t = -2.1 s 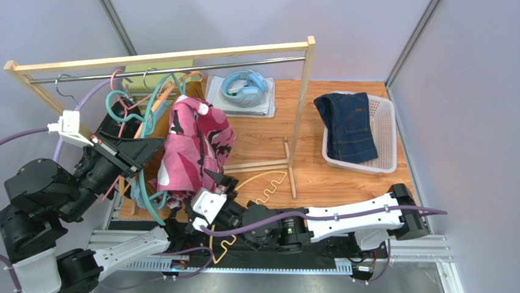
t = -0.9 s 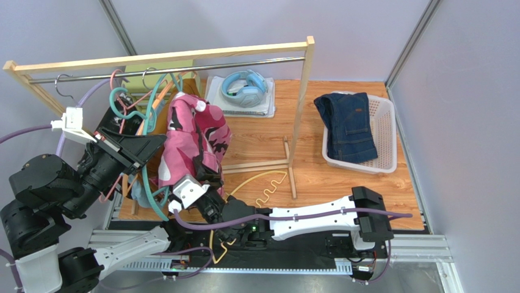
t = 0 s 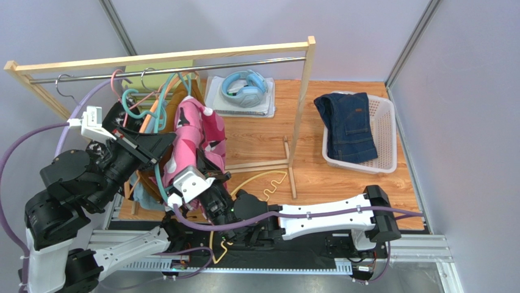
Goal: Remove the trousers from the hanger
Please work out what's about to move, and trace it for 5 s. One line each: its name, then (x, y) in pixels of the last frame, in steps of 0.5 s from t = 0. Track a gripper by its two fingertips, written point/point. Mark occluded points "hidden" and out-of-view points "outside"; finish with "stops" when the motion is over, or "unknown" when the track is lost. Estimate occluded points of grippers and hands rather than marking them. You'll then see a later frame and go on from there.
pink camouflage trousers: (197, 151) (203, 151) (227, 142) (268, 158) (308, 169) (340, 152) (371, 140) (388, 142) (362, 125) (352, 122) (350, 123)
teal hanger: (161, 138) (173, 136) (179, 136) (175, 141) (172, 145) (172, 145) (176, 147) (180, 150) (181, 150) (181, 153) (185, 153)
brown trousers: (172, 136) (174, 134) (183, 132) (186, 131) (188, 130) stops
robot's left gripper: (176, 132)/(177, 132) (186, 132)/(187, 132) (191, 135)/(192, 135) (186, 141)/(187, 141) (182, 144)/(183, 144) (181, 146)/(182, 145) (188, 148)/(189, 147) (192, 151)/(193, 151) (193, 152)/(194, 152) (191, 154)/(193, 154) (196, 154)/(197, 154)
robot's right gripper: (194, 152)/(195, 152) (206, 132)/(207, 131) (242, 109)/(243, 109) (331, 100)/(333, 99) (326, 135)/(327, 135) (373, 116)/(374, 116) (411, 104)/(412, 105) (428, 105)/(429, 105) (359, 95)/(360, 95) (344, 97)/(345, 97) (340, 99)/(357, 107)

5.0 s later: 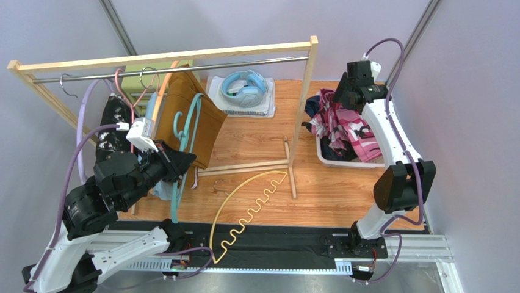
teal hanger: (184, 153) (188, 154) (192, 156) (189, 152) (195, 149) (202, 146) (207, 142) (205, 141) (201, 139) (205, 141) (208, 140)
brown trousers: (189, 127) (193, 127) (191, 127) (190, 127) (189, 115) (191, 118) (189, 126) stops
robot's left gripper: (196, 154)/(197, 154) (200, 155)/(202, 155) (203, 155)/(204, 155) (200, 146)/(201, 145) (206, 139)/(207, 138) (214, 140)/(215, 139) (217, 144)/(218, 144) (211, 148)/(212, 148) (210, 147)/(211, 147) (212, 152)/(213, 152) (216, 152)/(217, 153)
robot's right gripper: (339, 98)/(355, 106) (345, 133)/(367, 140) (277, 189)/(298, 179) (216, 206)/(236, 184) (211, 206)/(231, 182) (215, 219)/(225, 198) (205, 208)/(213, 187) (187, 206)/(193, 185) (188, 210)/(189, 191) (186, 201)/(186, 200) (201, 193)/(205, 185)

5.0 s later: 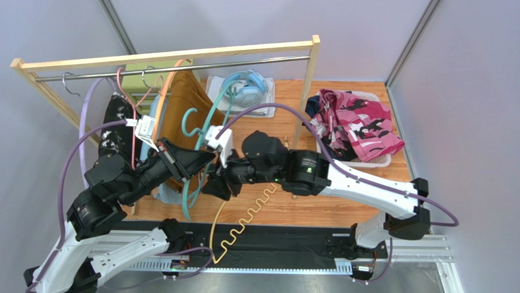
teal hanger: (208, 140) (211, 147) (211, 140) (225, 133) (226, 131) (221, 132) (222, 125) (242, 112) (265, 101) (283, 94) (282, 104)
robot's left gripper: (216, 153)/(217, 153) (219, 159)/(219, 159) (221, 162)/(222, 162) (193, 174)/(199, 188) (210, 179)/(216, 196) (218, 189)/(218, 189) (221, 174)/(221, 174) (255, 148)/(255, 148) (275, 136)/(275, 136) (286, 130)/(287, 131) (261, 136)/(270, 144)
robot's right gripper: (203, 189)/(208, 180) (214, 130)/(231, 124) (212, 115)/(213, 115) (230, 113)/(230, 113) (232, 110)/(232, 110) (232, 112)/(234, 115) (258, 130)/(266, 134) (326, 154)/(331, 149) (328, 167)/(336, 162) (315, 175)/(327, 170) (298, 191)/(312, 186)

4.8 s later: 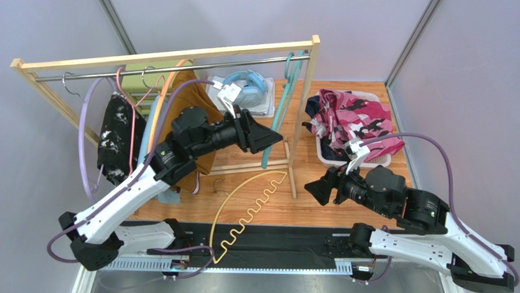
teal hanger: (284, 104) (279, 103) (273, 105) (275, 107) (285, 105) (283, 106) (280, 107) (284, 107) (286, 107) (284, 107) (290, 105)
yellow hanger: (242, 209) (242, 209) (242, 209) (242, 209) (243, 210) (244, 213) (245, 216) (243, 203) (236, 175) (232, 165) (231, 162)
robot's left gripper: (274, 132)/(283, 137) (228, 153)/(235, 165) (180, 180)/(183, 196) (169, 192)/(171, 209) (164, 197)/(165, 214) (171, 199)/(173, 217) (169, 199)/(165, 221) (188, 199)/(184, 217) (202, 197)/(196, 212) (210, 195)/(203, 209) (220, 193)/(215, 204)
robot's right gripper: (304, 185)/(318, 180) (276, 199)/(293, 197) (216, 197)/(233, 198) (214, 208)/(223, 210) (223, 215)/(223, 215) (239, 236)/(239, 236) (235, 246)/(235, 246) (238, 222)/(238, 222) (224, 186)/(224, 186) (216, 181)/(216, 181) (214, 175)/(214, 175)

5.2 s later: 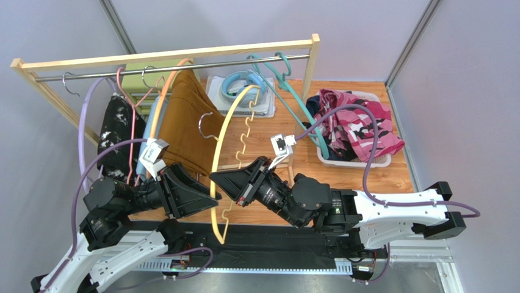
teal hanger: (292, 103) (294, 103) (287, 103) (294, 103) (287, 105) (293, 104) (287, 106) (288, 108) (282, 105) (274, 101) (273, 101)
yellow hanger: (230, 161) (218, 153) (218, 141) (237, 116) (239, 100) (244, 96) (259, 97) (275, 106) (270, 113) (260, 111) (259, 109)
robot's left gripper: (222, 195)/(219, 200) (221, 191)/(221, 191) (229, 175)/(229, 175) (251, 152)/(251, 152) (253, 142)/(253, 142) (260, 130)/(260, 130) (271, 128)/(271, 128) (281, 125)/(282, 125) (248, 131)/(254, 136) (199, 152)/(207, 165) (148, 154)/(168, 164)
robot's right gripper: (213, 175)/(213, 175) (218, 173)/(222, 173) (249, 182)/(259, 174) (295, 184)/(298, 170) (312, 184)/(312, 168) (312, 186)/(311, 170) (297, 181)/(304, 168) (295, 179)/(303, 166) (277, 178)/(289, 165) (250, 182)/(267, 165) (230, 190)/(248, 173)

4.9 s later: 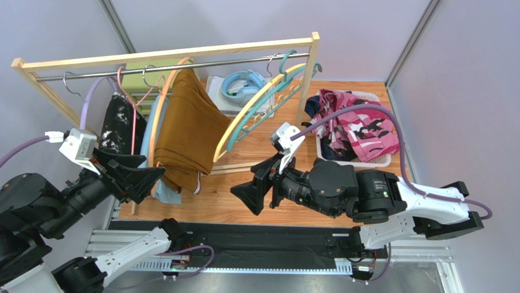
teal hanger: (272, 101) (277, 102) (276, 100) (275, 102) (279, 105) (280, 106) (281, 107) (271, 100) (276, 103) (279, 105) (279, 106)
yellow hanger: (259, 110) (258, 107) (261, 108) (264, 111) (266, 112) (264, 114) (274, 112) (262, 106) (262, 112) (259, 115) (257, 111)
orange hanger: (164, 123) (167, 123) (178, 122) (190, 117) (196, 112) (217, 98) (230, 100) (212, 107) (173, 125) (145, 147) (142, 159)
brown trousers: (189, 129) (191, 129) (198, 128) (211, 124) (213, 116) (235, 108) (250, 114) (239, 117) (202, 135) (173, 154) (168, 166)
robot's left gripper: (149, 155)/(168, 166) (162, 138)/(182, 145) (182, 129)/(191, 132) (187, 127)/(189, 128) (192, 116)/(195, 117) (200, 111)/(203, 112) (199, 106)/(202, 108) (184, 115)/(187, 117) (144, 130)/(148, 131) (126, 151)/(128, 151) (122, 158)/(124, 158)
robot's right gripper: (231, 189)/(250, 172) (231, 196)/(249, 178) (248, 195)/(264, 179) (254, 195)/(269, 179) (253, 191)/(269, 175) (249, 185)/(269, 167) (246, 175)/(268, 158) (246, 171)/(269, 154) (247, 178)/(268, 160) (203, 212)/(222, 180) (155, 213)/(176, 187)

